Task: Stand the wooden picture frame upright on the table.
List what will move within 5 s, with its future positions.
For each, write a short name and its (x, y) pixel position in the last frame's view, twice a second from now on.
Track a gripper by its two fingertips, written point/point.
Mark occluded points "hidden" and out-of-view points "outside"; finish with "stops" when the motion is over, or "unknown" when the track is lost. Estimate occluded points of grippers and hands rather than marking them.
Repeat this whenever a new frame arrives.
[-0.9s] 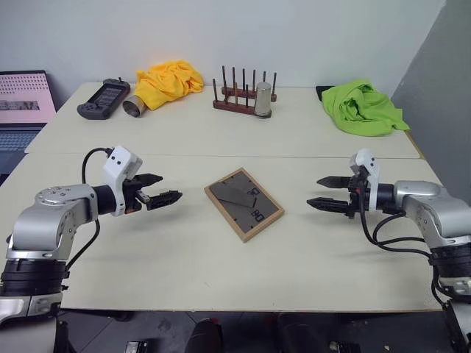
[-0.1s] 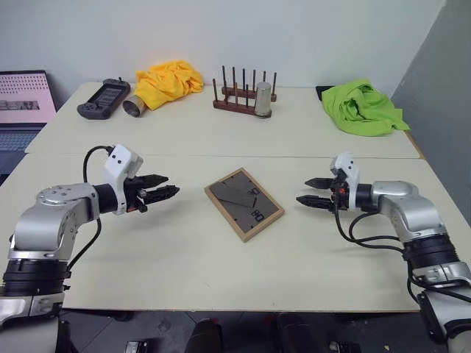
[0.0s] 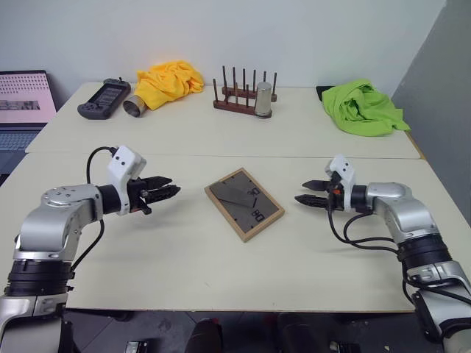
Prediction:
wooden picture frame: (244, 204) (244, 205) (244, 207) (244, 207) (242, 207) (234, 202) (233, 199) (242, 191) (243, 186) (242, 186) (238, 183)
left gripper: (172, 180)/(181, 188) (200, 193)/(205, 197) (217, 198)/(219, 199) (210, 211)/(213, 213) (208, 210)/(212, 208) (224, 215)/(228, 209) (224, 218)/(228, 213) (233, 210)/(237, 205) (235, 204)/(239, 199) (233, 203)/(237, 197) (228, 198)/(232, 192)
right gripper: (302, 185)/(294, 198) (284, 202)/(280, 207) (274, 213)/(272, 215) (278, 209)/(276, 211) (274, 210)/(272, 212) (261, 210)/(258, 212) (267, 209)/(265, 210) (265, 169)/(258, 179) (264, 163)/(254, 179) (275, 168)/(265, 190) (282, 164)/(277, 193)

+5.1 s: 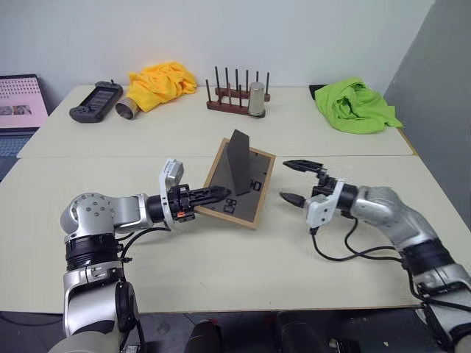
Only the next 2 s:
wooden picture frame: (237, 182) (242, 188) (242, 185) (251, 166) (254, 157)
left gripper: (227, 197)/(231, 191) (232, 202)/(236, 197) (213, 182)/(215, 174) (194, 179)/(212, 188) (188, 176)/(213, 193)
right gripper: (283, 163)/(280, 193) (255, 165)/(260, 188) (258, 167)/(261, 184) (259, 171)/(254, 181) (258, 171)/(250, 178)

